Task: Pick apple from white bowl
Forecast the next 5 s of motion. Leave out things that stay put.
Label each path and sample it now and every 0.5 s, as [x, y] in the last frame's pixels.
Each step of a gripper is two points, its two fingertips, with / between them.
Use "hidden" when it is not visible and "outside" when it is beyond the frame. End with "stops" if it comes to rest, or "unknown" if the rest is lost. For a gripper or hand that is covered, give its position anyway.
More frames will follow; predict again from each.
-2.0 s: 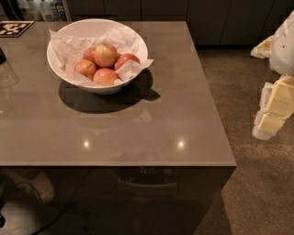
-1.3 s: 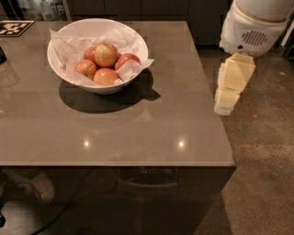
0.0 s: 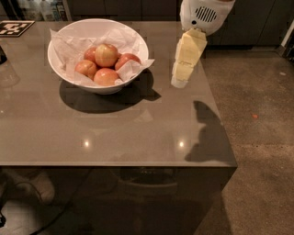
gripper with yellow fingers: [178, 85]/[185, 28] [153, 73]/[161, 17] [141, 65]/[150, 12] [127, 60]/[136, 11] [104, 54]/[113, 9] [100, 51]/[109, 9] [100, 51]/[108, 10] [101, 53]/[109, 14] [101, 57]/[108, 21] [101, 61]/[109, 27] [101, 64]/[109, 31]

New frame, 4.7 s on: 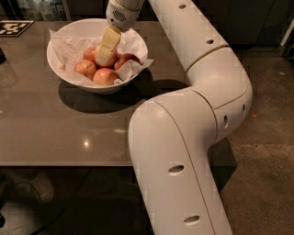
gripper with yellow fingers: [101, 62]/[109, 28] [101, 65]/[109, 32] [103, 67]/[112, 34] [105, 69]/[113, 37] [103, 69]/[111, 38] [98, 70]/[106, 39] [100, 72]/[109, 40] [100, 73]/[109, 43] [101, 74]/[109, 44] [99, 73]/[106, 48] [99, 70]/[105, 49]

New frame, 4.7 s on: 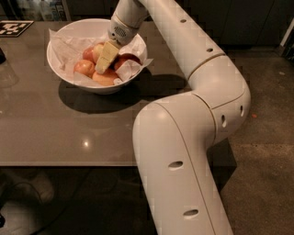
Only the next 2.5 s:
red-yellow apple: [104, 54] [102, 54] [101, 53] [96, 40] [92, 27] [89, 19]
gripper with yellow fingers: [99, 72]/[106, 49] [99, 70]/[105, 49] [100, 67]/[104, 50] [96, 56]/[100, 38] [92, 46]/[96, 27] [89, 39]/[94, 20]

